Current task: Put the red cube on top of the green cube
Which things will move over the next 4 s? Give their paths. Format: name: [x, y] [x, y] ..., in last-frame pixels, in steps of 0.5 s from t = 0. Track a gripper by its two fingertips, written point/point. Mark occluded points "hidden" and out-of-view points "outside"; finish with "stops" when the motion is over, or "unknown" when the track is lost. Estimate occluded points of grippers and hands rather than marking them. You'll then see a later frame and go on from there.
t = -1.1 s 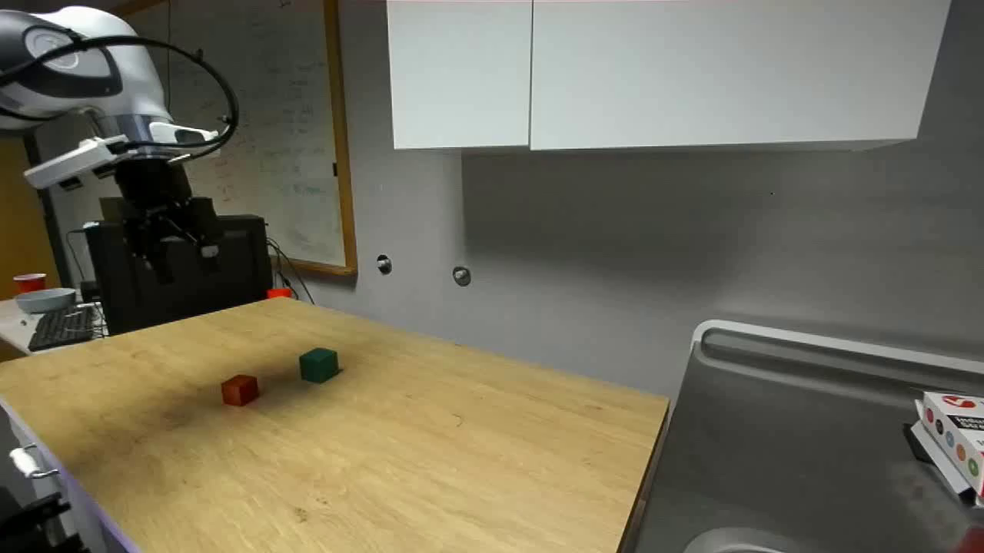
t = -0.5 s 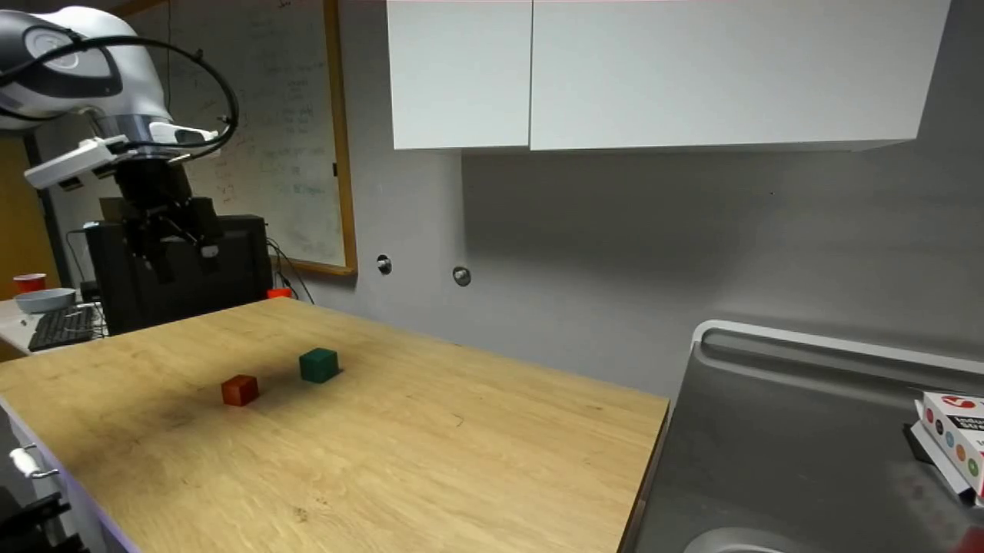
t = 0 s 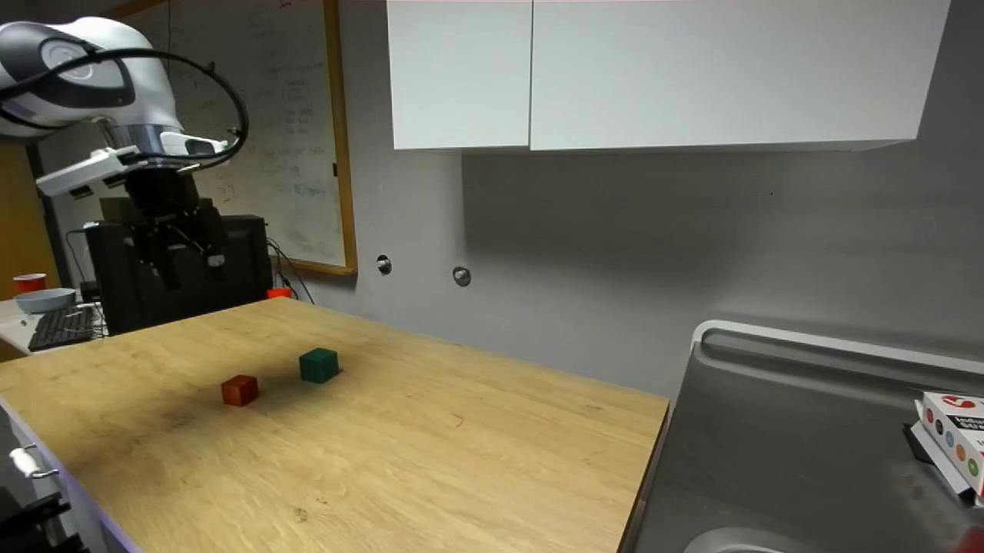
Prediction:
red cube: [240, 390] [240, 390] [240, 390] [237, 390] [241, 386] [251, 375] [283, 343] [299, 322] [304, 330]
gripper: [217, 283]/[174, 291] [259, 324]/[218, 324] [256, 375]/[214, 368] [239, 405]/[196, 397] [236, 405]/[211, 401] [254, 390]/[232, 388] [287, 357]/[266, 356] [304, 333]/[284, 333] [309, 344]/[288, 343]

